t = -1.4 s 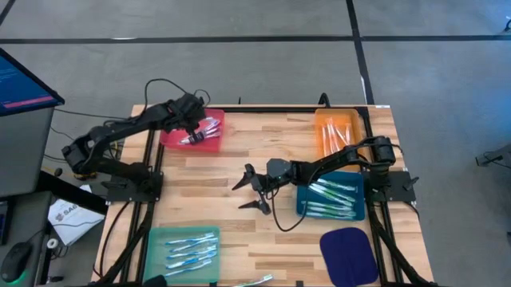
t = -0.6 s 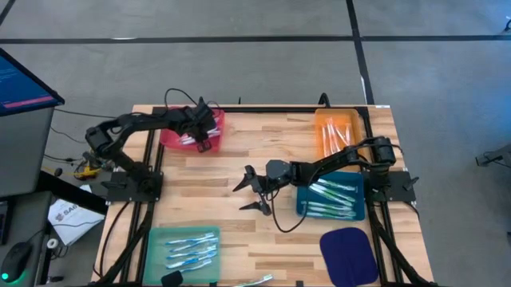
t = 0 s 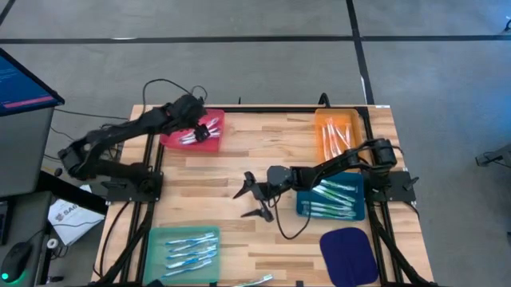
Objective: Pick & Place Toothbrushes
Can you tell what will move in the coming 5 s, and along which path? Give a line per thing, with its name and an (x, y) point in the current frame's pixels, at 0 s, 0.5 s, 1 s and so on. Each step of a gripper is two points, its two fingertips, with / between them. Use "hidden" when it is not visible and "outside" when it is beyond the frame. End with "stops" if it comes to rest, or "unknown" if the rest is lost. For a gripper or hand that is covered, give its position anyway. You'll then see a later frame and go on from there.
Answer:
robot's left gripper: (197, 114)/(205, 125) (215, 141)/(218, 153) (229, 197)/(224, 208) (229, 252)/(222, 263) (239, 285)/outside (239, 285)/outside outside outside outside outside outside
robot's right gripper: (240, 216)/(233, 199) (238, 216)/(232, 199) (246, 244)/(235, 226) (258, 275)/(245, 255) outside/(254, 267) outside/(256, 266) (263, 281)/(256, 260) (262, 277)/(255, 256) (273, 285)/(267, 269) outside/(274, 283) outside/(273, 273)

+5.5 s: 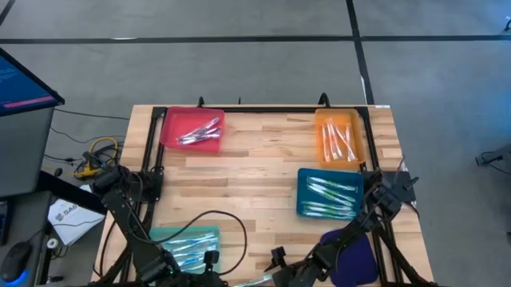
green toothbrush: (250, 284) (250, 284) (250, 284) (250, 284) (249, 283) (248, 282) (248, 281) (249, 277) (251, 268) (250, 259) (250, 255)
robot's left gripper: outside outside outside outside outside outside outside outside (233, 272)/(233, 273) (239, 264)/(238, 273) (246, 254)/(245, 265)
robot's right gripper: outside/(265, 271) outside/(264, 270) (270, 285)/(265, 270) (270, 285)/(265, 269) (269, 282)/(266, 272) (270, 278)/(268, 271) (272, 277)/(270, 269) (274, 273)/(273, 267) (272, 267)/(272, 260) (269, 260)/(270, 254) (267, 259)/(267, 252)

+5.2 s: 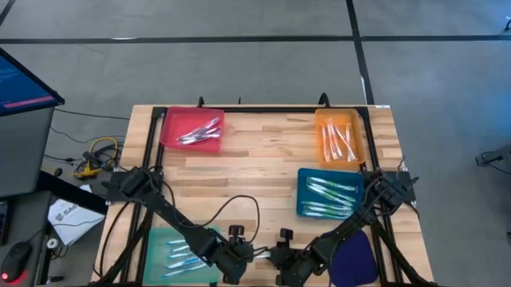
robot's left gripper: (247, 251)/(246, 261) (249, 250)/(247, 261) (245, 251)/(244, 261) (243, 253)/(243, 254) (247, 258)/(247, 259) (257, 257)/(256, 258) (257, 257)/(257, 258) (258, 256)/(258, 259) (256, 261)/(256, 263) (246, 267)/(246, 272) (248, 270)/(247, 275)
robot's right gripper: (266, 257)/(267, 251) (265, 256)/(266, 250) (265, 256)/(265, 250) (264, 255)/(265, 248) (263, 267)/(263, 249) (262, 267)/(261, 249) (266, 263)/(265, 251) (267, 259)/(267, 259) (268, 261)/(268, 261) (274, 249)/(274, 249) (322, 216)/(323, 216)

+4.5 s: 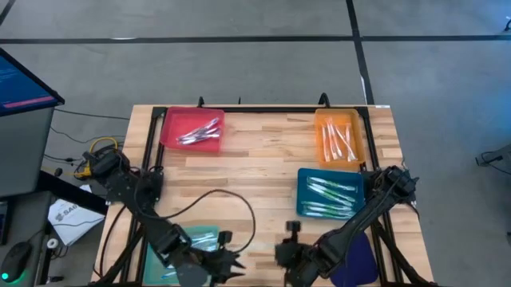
robot's left gripper: (246, 267)/(246, 272) (248, 270)/(247, 275) (250, 270)/(249, 274) (250, 270)/(249, 275) (250, 270)/(250, 274) (251, 270)/(250, 274) (251, 270)/(250, 274) (248, 272)/(248, 276) (249, 270)/(248, 274) (245, 270)/(244, 274) (218, 220)/(218, 223)
robot's right gripper: (274, 249)/(274, 249) (322, 216)/(323, 216) (332, 207)/(333, 206) (329, 206)/(334, 200) (326, 205)/(333, 196) (310, 205)/(314, 196) (287, 194)/(287, 194) (294, 199)/(294, 199) (287, 197)/(287, 197) (263, 202)/(263, 202) (254, 171)/(254, 171)

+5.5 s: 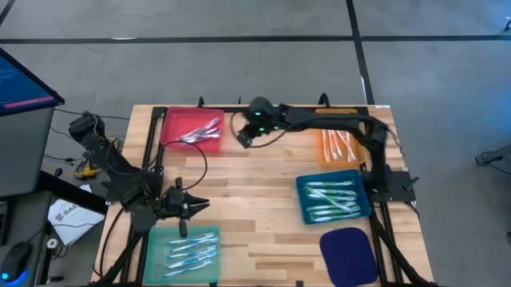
robot's left gripper: (210, 200)/(210, 203) (214, 202)/(214, 205) (211, 210)/(211, 213) (217, 175)/(218, 176) (219, 141)/(219, 141) (233, 125)/(233, 125) (228, 125)/(228, 125) (223, 122)/(223, 122) (223, 119)/(223, 119) (233, 128)/(233, 128) (234, 164)/(234, 164)
robot's right gripper: (241, 130)/(241, 130) (223, 132)/(223, 132) (225, 128)/(225, 128) (226, 120)/(226, 120) (247, 134)/(247, 134) (264, 142)/(264, 142) (266, 149)/(266, 149) (266, 147)/(266, 147) (266, 148)/(266, 148) (284, 151)/(284, 151) (305, 158)/(305, 158)

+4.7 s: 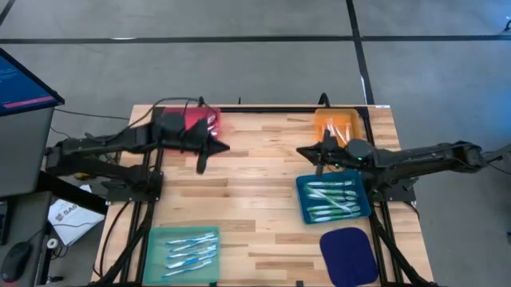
robot's left gripper: (230, 145)/(230, 146) (236, 175)/(236, 175) (240, 188)/(240, 188) (238, 193)/(238, 193) (235, 202)/(235, 202) (235, 195)/(235, 195) (210, 184)/(210, 184) (201, 178)/(201, 178) (186, 183)/(186, 183) (197, 184)/(197, 184) (198, 187)/(198, 187)
robot's right gripper: (295, 149)/(295, 149) (309, 160)/(309, 160) (314, 157)/(314, 157) (322, 159)/(322, 159) stops

